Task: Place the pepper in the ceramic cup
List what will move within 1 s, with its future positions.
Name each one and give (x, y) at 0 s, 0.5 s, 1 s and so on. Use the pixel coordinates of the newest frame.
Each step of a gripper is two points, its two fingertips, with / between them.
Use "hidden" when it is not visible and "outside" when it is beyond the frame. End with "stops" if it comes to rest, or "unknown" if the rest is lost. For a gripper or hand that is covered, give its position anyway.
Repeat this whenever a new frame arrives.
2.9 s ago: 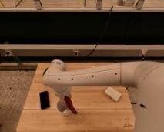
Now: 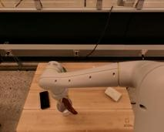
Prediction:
dark red pepper: (69, 106) (65, 104) (65, 103)
robot's right gripper: (65, 103)/(64, 104) (62, 101)/(59, 103) (66, 96)/(53, 106)

